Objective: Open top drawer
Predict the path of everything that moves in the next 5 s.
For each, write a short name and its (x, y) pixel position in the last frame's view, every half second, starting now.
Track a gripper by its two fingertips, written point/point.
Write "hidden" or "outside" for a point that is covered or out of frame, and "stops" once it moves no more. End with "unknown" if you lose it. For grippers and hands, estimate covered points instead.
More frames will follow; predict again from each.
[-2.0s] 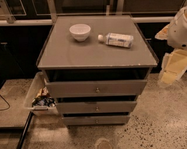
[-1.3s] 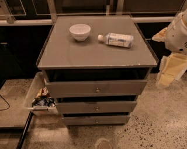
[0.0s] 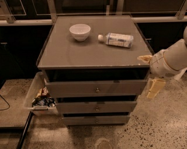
robot gripper: (137, 58)/(149, 98) (134, 67)/(145, 104) (131, 71)/(142, 107) (129, 74)/(139, 109) (127, 76)/(136, 110) (124, 74)/(132, 107) (122, 72)/(127, 103) (121, 73)/(126, 104) (120, 76)/(123, 100) (120, 79)/(121, 95) (120, 84)/(121, 94)

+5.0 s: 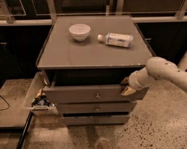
gray top drawer: (96, 84) (96, 84) (96, 84) (96, 84) (96, 84) (96, 86) (96, 88) (96, 88) (96, 88) (96, 90) (96, 91)
robot gripper: (120, 84)/(121, 94) (121, 84)/(121, 94) (121, 83)/(121, 94) (122, 83)/(122, 96) (124, 83)/(125, 101) (125, 86)/(125, 98) (125, 87)/(126, 104) (126, 87)/(127, 106) (127, 88)/(127, 108) (128, 92)/(128, 104) (128, 95)/(128, 106)

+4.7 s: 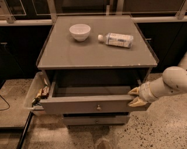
gray top drawer: (96, 90) (96, 91) (96, 91) (96, 91) (96, 93) (96, 94) (96, 95) (96, 95) (96, 95) (96, 95) (96, 97)
robot gripper: (128, 93)/(128, 105) (128, 95)/(128, 106) (127, 95)/(128, 108) (126, 94)/(128, 111) (127, 96)/(129, 116) (128, 100)/(129, 113) (128, 102)/(129, 113) (129, 102)/(129, 114) (128, 102)/(130, 116) (127, 102)/(130, 118) (128, 104)/(133, 124)

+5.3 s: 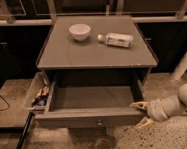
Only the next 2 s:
robot gripper: (130, 106)/(136, 128) (132, 112)/(134, 126) (133, 114)/(134, 129) (131, 104)/(142, 138) (131, 96)/(145, 137)

